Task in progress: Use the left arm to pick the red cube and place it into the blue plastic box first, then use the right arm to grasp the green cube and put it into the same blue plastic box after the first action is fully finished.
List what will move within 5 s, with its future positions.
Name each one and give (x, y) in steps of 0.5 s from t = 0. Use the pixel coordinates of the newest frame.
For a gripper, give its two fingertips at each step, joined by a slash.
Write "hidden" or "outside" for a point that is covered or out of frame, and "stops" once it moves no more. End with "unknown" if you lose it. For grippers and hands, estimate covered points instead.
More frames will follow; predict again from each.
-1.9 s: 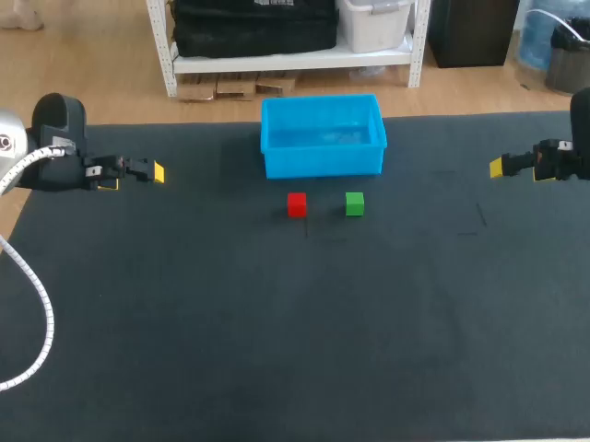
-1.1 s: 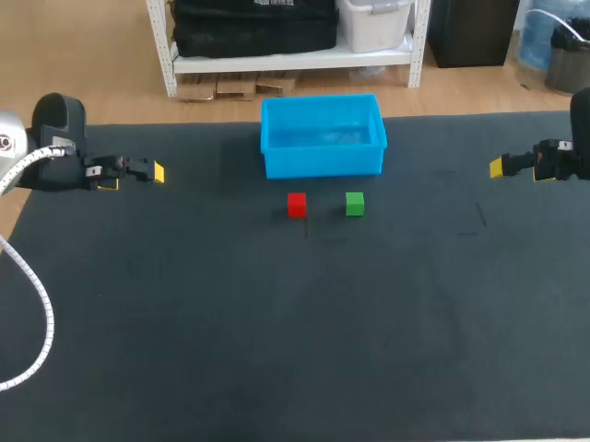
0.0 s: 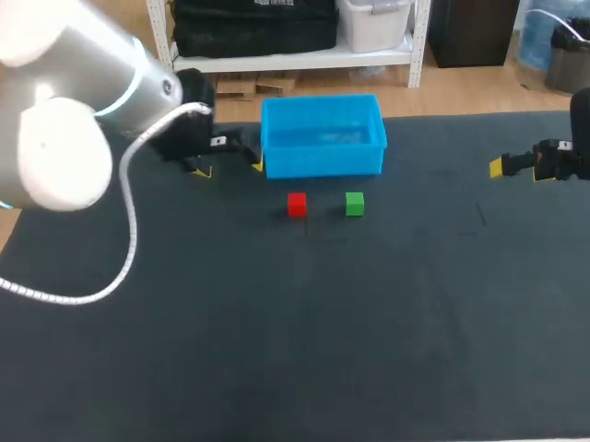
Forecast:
red cube: (297, 204) (297, 204) (297, 204) (297, 204) (297, 204) (297, 204) (295, 194) (291, 177) (288, 161) (282, 148) (275, 138)
robot's left gripper: (208, 172)/(256, 167) (210, 171)/(259, 166) (231, 171)/(282, 165) (252, 176)/(303, 171) (260, 197)/(308, 192) (262, 205)/(310, 201) (272, 205)/(304, 204) (278, 200)/(295, 200) (281, 175)/(298, 176) (273, 153)/(291, 154) (268, 157)/(287, 157)

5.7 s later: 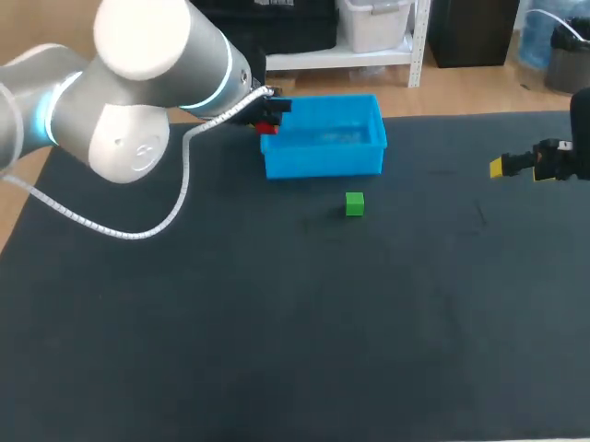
red cube: (265, 123) (275, 115) (283, 118) (290, 128) (296, 142) (299, 148) stops
robot's left gripper: (255, 123)/(272, 123) (264, 111)/(280, 112) (275, 119)/(290, 119) (281, 123)/(296, 123) (274, 117)/(311, 118) (268, 113)/(313, 114) (239, 138)/(286, 141) (199, 178)/(246, 179) (183, 180)/(227, 182) stops
robot's right gripper: (492, 174)/(533, 177) (492, 174)/(533, 177) (492, 174)/(533, 177) (492, 174)/(533, 177) (492, 174)/(533, 177) (492, 174)/(533, 177) (492, 174)/(533, 177) (492, 174)/(533, 177) (492, 174)/(533, 177) (480, 170)/(522, 167) (414, 177)/(462, 169)

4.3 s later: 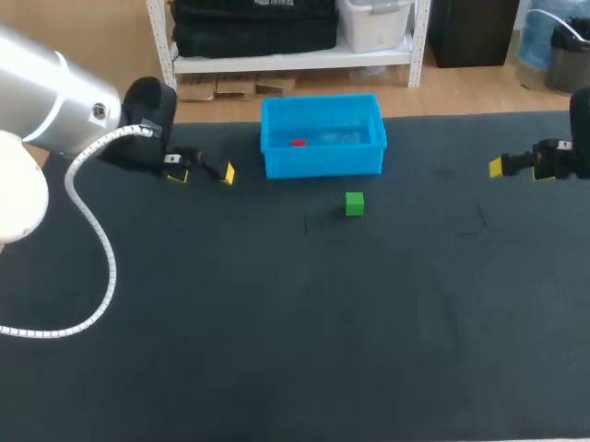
green cube: (355, 203) (355, 203) (355, 203) (355, 203) (355, 203) (355, 203) (355, 203) (355, 203) (355, 203) (356, 204) (358, 187)
robot's right gripper: (492, 173)/(532, 176) (439, 173)/(483, 165) (388, 188)/(438, 176) (384, 188)/(437, 173) (358, 193)/(413, 183) (345, 187)/(399, 181) (334, 200)/(385, 195) (336, 200)/(384, 196) (335, 205)/(382, 203) (348, 206)/(369, 205) (348, 187)/(364, 187)

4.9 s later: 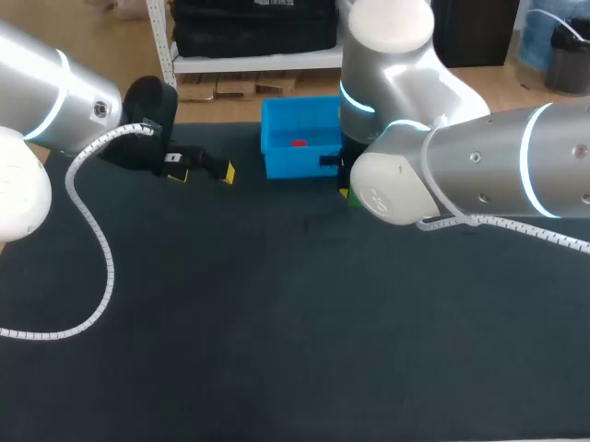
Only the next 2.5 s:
green cube: (358, 194) (360, 157) (369, 155) (361, 147) (341, 132) (325, 119)
robot's right gripper: (349, 194)/(365, 194) (350, 157)/(368, 157) (359, 155)/(378, 155) (353, 153)/(371, 152) (329, 135)/(347, 134) (315, 119)/(332, 117)

